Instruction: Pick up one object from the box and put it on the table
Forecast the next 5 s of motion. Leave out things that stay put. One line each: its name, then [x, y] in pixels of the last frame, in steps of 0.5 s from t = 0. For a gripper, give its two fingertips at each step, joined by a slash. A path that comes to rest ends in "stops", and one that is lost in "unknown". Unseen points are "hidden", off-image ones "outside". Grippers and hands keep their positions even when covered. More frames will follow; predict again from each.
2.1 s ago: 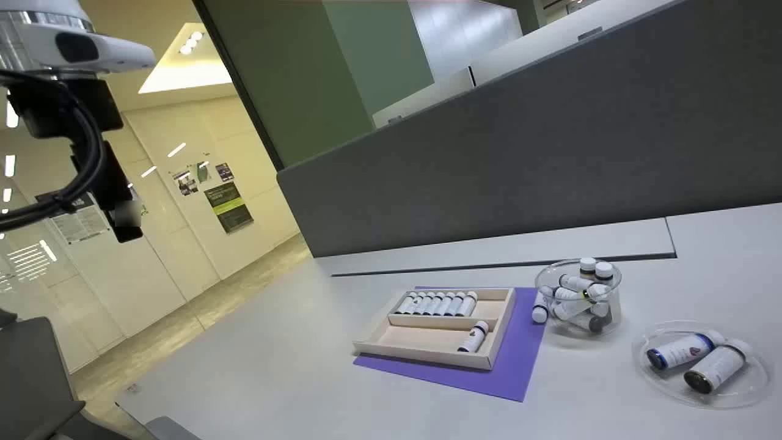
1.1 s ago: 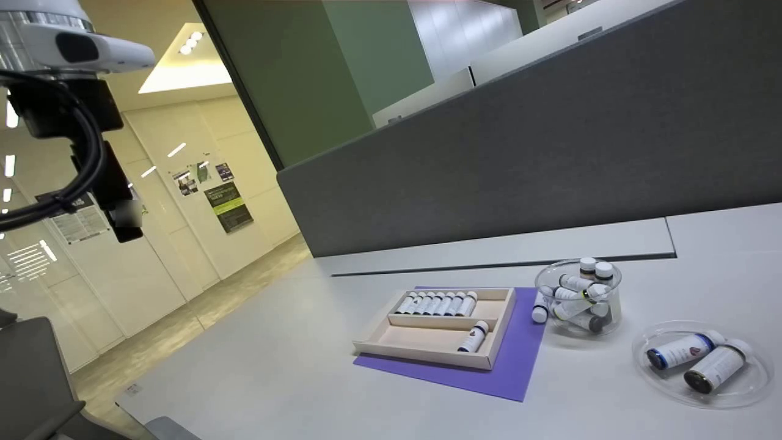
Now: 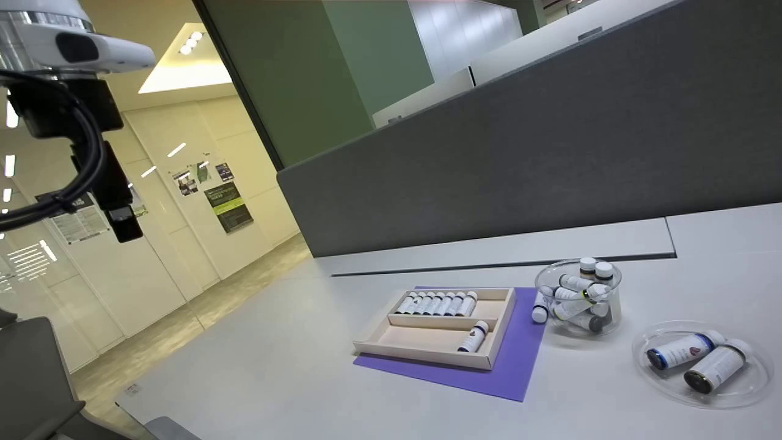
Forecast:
black two-finger gripper: [126, 237]/[132, 240] [126, 237]/[132, 240] [126, 237]/[132, 240] [126, 237]/[132, 240] [195, 217]/[215, 219] [269, 195]/[304, 196] [342, 171]/[386, 172] [380, 153]/[421, 153] [400, 154]/[445, 148] [480, 179]/[535, 164] [535, 208]/[597, 192]

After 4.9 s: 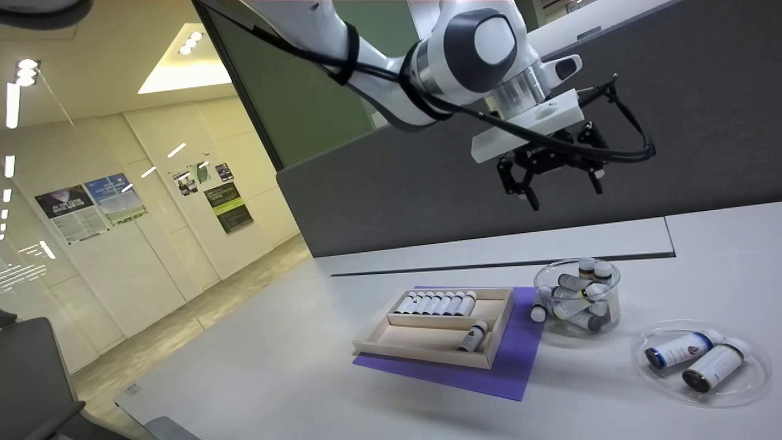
small white bottle: [466, 306] [466, 306] [466, 306] [466, 306] [466, 306] [466, 306] [467, 306] [471, 305] [480, 303] [492, 292] [520, 250]
black two-finger gripper: [536, 209]/[600, 193] [530, 207]/[591, 190] [504, 236]/[561, 223] [478, 269]/[530, 259] [458, 294]/[506, 287] [456, 301]/[504, 296] [455, 307]/[502, 303] [459, 314]/[500, 311] [472, 310]/[495, 310] [485, 296]/[503, 295] [513, 254]/[532, 252]

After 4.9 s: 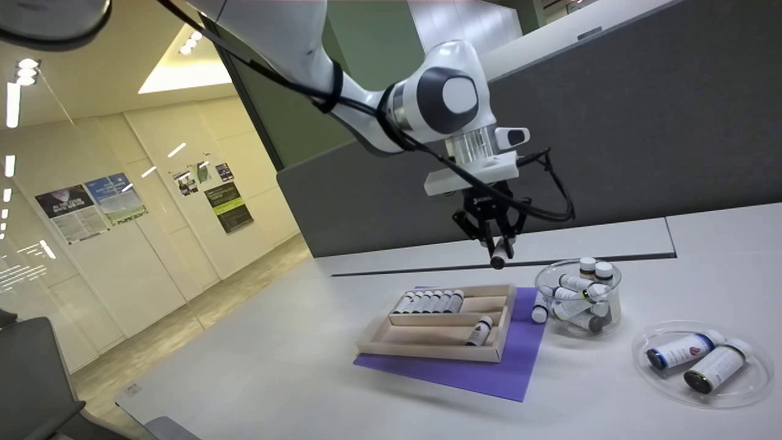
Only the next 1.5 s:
small white bottle: [500, 254] [578, 237] [585, 259] [562, 277]
black two-finger gripper: [492, 258]/[511, 257] [569, 243]/[592, 241] [578, 264]/[601, 262] [560, 267]/[591, 267]

